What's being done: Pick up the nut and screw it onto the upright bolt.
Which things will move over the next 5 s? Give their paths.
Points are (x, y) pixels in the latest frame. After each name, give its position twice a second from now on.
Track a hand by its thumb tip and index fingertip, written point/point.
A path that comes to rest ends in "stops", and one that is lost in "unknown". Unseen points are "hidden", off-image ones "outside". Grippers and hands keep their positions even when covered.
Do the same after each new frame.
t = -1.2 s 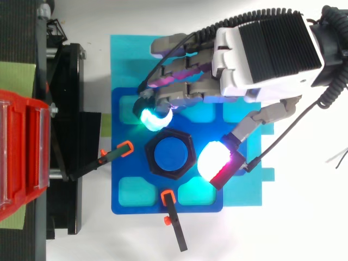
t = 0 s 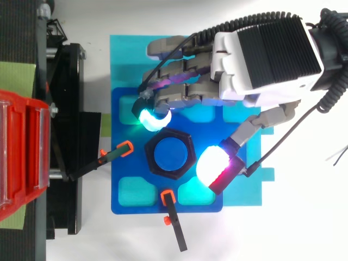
robot hand with glowing fingertips: (209, 169)/(153, 121) (210, 166)/(154, 118) (209, 166)/(152, 117) (209, 166)/(150, 116) (208, 167)/(148, 115) (206, 168)/(146, 118) (205, 170)/(143, 120) (206, 177)/(140, 123) (215, 184)/(144, 123) (220, 186)/(144, 126) (219, 187)/(144, 126)

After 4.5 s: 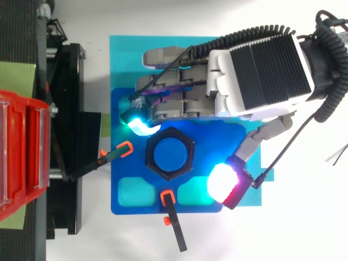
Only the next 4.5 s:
robot hand with glowing fingertips: (220, 186)/(144, 126) (219, 187)/(144, 126) (219, 185)/(149, 123) (221, 181)/(153, 119) (223, 177)/(152, 113) (273, 164)/(190, 88) (347, 122)/(268, 32) (347, 129)/(290, 37) (347, 135)/(312, 42) (347, 141)/(334, 48)

